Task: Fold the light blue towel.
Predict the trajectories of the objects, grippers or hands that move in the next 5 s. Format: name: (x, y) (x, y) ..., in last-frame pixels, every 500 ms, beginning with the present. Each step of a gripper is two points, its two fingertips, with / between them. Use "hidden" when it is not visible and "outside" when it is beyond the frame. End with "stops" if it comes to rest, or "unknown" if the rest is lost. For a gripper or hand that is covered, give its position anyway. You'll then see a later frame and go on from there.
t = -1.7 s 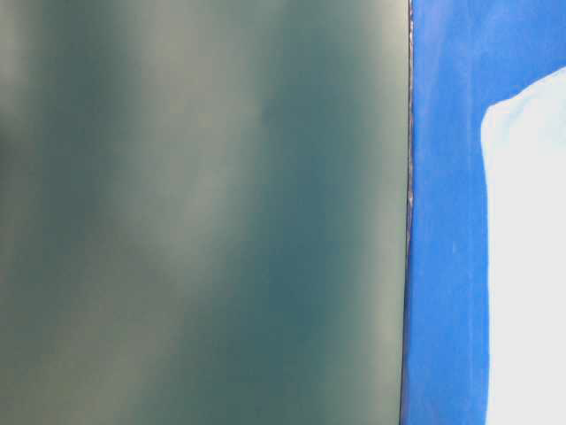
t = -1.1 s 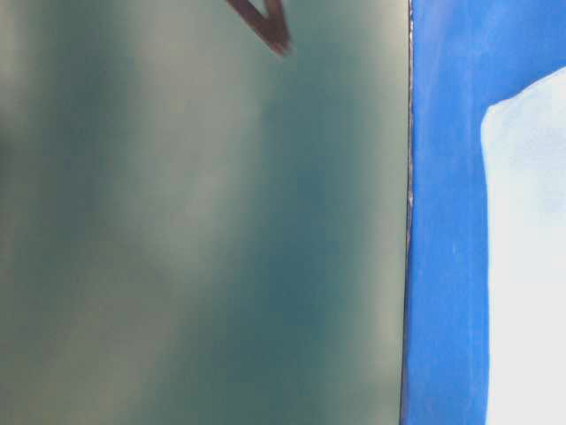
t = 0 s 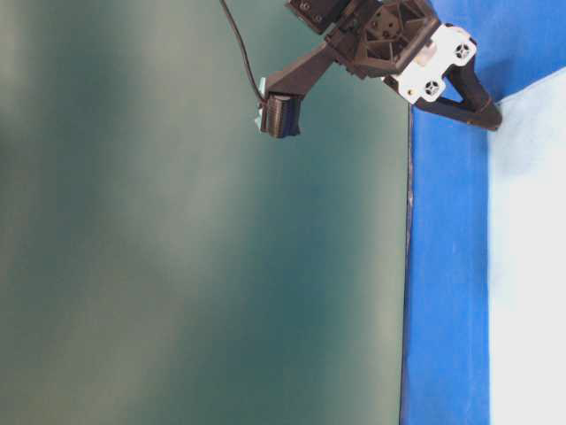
light blue towel: (530, 253) (519, 249) (511, 246) (528, 220) (555, 143) hidden hidden hidden hidden hidden hidden
right gripper: (495, 129)/(501, 121) (469, 119)/(475, 112) (448, 112)/(454, 106) (475, 97)/(482, 89) (536, 52)/(539, 43) (564, 27)/(564, 18) (564, 24)/(564, 15) (564, 30)/(564, 20) (564, 66)/(564, 55) stops

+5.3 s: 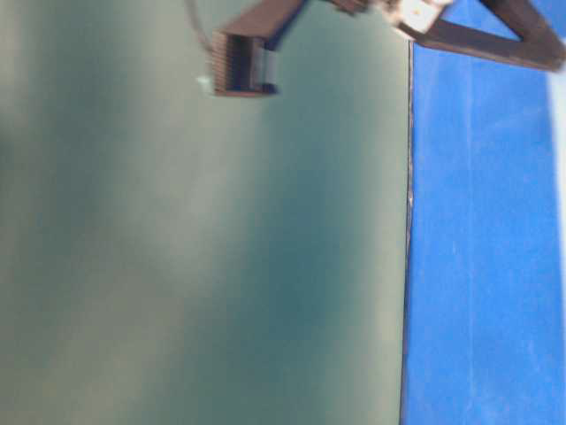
light blue towel: (561, 195) (464, 210) (447, 215) (447, 220) (460, 145) (460, 93) (431, 28) (475, 30) (512, 56) (509, 90) (506, 124)
right gripper: (560, 70)/(564, 58) (369, 17)/(376, 11) (338, 2)/(343, 0) (333, 49)/(338, 42) (306, 128)/(311, 121) (306, 134)/(311, 127) outside outside (391, 136)/(396, 129) (394, 159)/(399, 152) (397, 181)/(402, 174)
left gripper: outside outside outside (321, 318)/(334, 327) (341, 117)/(356, 126) (342, 27)/(357, 37) (352, 5)/(365, 6) (444, 9)/(457, 13) (522, 48)/(532, 58) (544, 131)/(549, 146) (564, 213)/(564, 233)

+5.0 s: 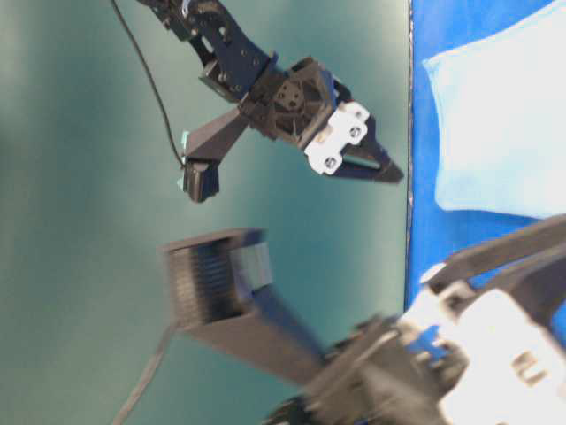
light blue towel: (506, 124) (506, 124) (506, 124) (506, 124) (506, 124) (506, 124) (507, 124) (510, 124) (510, 126) (493, 127) (482, 126)
right gripper: (398, 182)/(402, 175) (349, 104)/(356, 98) outside outside outside (351, 12)/(359, 8) (425, 57)/(431, 49) (456, 86)/(461, 78) (454, 95)/(459, 89) (422, 86)/(427, 79) (392, 86)/(398, 79)
left gripper: (564, 212)/(564, 232) (453, 270)/(500, 300) (315, 328)/(331, 356) outside outside (312, 274)/(323, 278) (398, 204)/(406, 207) (445, 192)/(452, 195) (458, 191)/(464, 195) (426, 190)/(434, 194) (391, 181)/(399, 185)

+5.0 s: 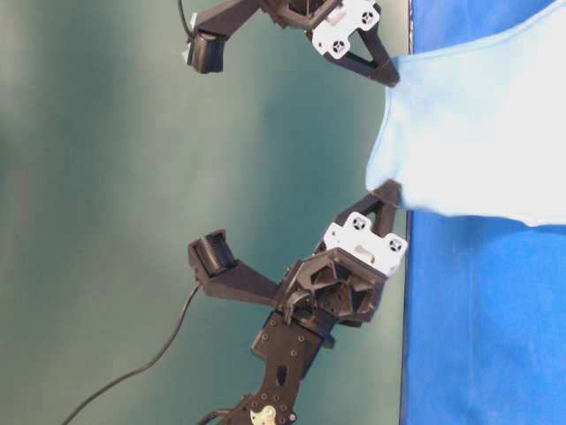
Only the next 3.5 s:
light blue towel: (482, 126) (485, 122) (519, 109) (538, 115) stops
right gripper: (393, 86)/(398, 79) (389, 73)/(395, 66) (468, 34)/(475, 26) (548, 18)/(557, 9) outside outside outside outside
left gripper: (391, 181)/(399, 185) (420, 180)/(430, 185) (512, 186)/(522, 193) (541, 209)/(542, 218) (409, 278)/(415, 301) (276, 347)/(288, 385) outside outside

